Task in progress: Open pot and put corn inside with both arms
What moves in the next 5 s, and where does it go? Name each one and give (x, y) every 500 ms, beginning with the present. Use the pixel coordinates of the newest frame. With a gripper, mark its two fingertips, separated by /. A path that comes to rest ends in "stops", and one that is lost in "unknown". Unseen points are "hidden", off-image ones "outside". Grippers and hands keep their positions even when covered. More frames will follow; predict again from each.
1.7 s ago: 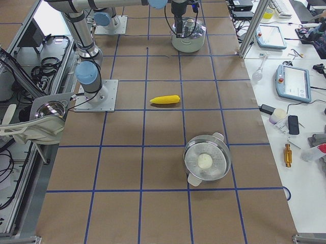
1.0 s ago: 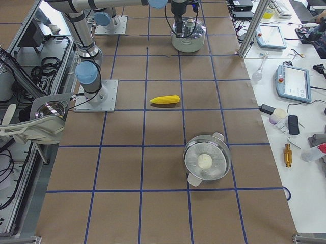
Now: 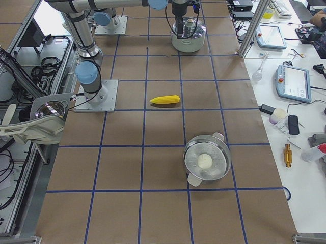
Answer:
robot's left gripper: outside outside outside outside outside (189, 7)/(192, 14) (191, 16)/(194, 23) (191, 18)/(194, 25) (191, 19)/(193, 25) (190, 21)/(192, 26) (190, 21)/(192, 27)
robot's right gripper: (178, 28)/(179, 38) (178, 28)/(179, 38) (177, 28)/(179, 38) (177, 28)/(179, 38) (177, 27)/(179, 38) (177, 27)/(179, 38) (177, 27)/(179, 38) (178, 27)/(179, 37) (177, 27)/(179, 38) (179, 29)/(180, 39) (182, 36)/(182, 47)

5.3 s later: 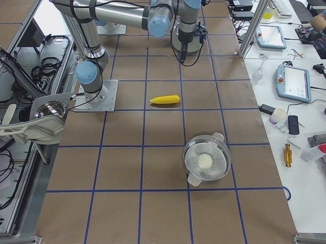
yellow corn cob: (166, 100) (166, 100) (166, 100) (166, 100) (167, 99) (170, 95) (174, 91) (185, 66) (193, 46) (192, 39) (191, 32)
glass pot lid: (188, 26) (188, 26) (189, 20) (190, 12) (189, 7) (185, 8) (181, 10) hidden hidden hidden hidden
robot's left gripper: (190, 22)/(191, 27) (189, 23)/(190, 26) (189, 18)/(190, 21) (191, 7)/(192, 10) (190, 0)/(191, 3) (186, 3)/(186, 6) (181, 7)/(182, 10) (180, 9)/(180, 12) stops
robot's right gripper: (183, 50)/(182, 61) (180, 74)/(181, 85) (175, 86)/(176, 96) (169, 93)/(169, 103) (167, 95)/(167, 104) (167, 98)/(167, 103) (177, 90)/(177, 93) (190, 66)/(190, 70) (195, 42)/(195, 45) (195, 27)/(195, 30) (192, 25)/(192, 28)

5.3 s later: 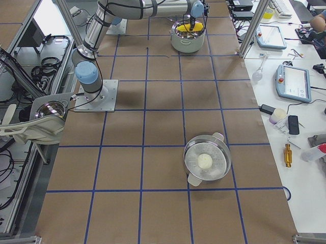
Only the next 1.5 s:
yellow corn cob: (190, 27) (189, 30) (188, 33) (187, 36)
robot's left gripper: (178, 10)/(180, 13) (179, 9)/(180, 13) (179, 2)/(182, 7) outside
robot's right gripper: (191, 28)/(191, 31) (190, 30)/(190, 35) (188, 21)/(188, 30) (187, 19)/(187, 29)

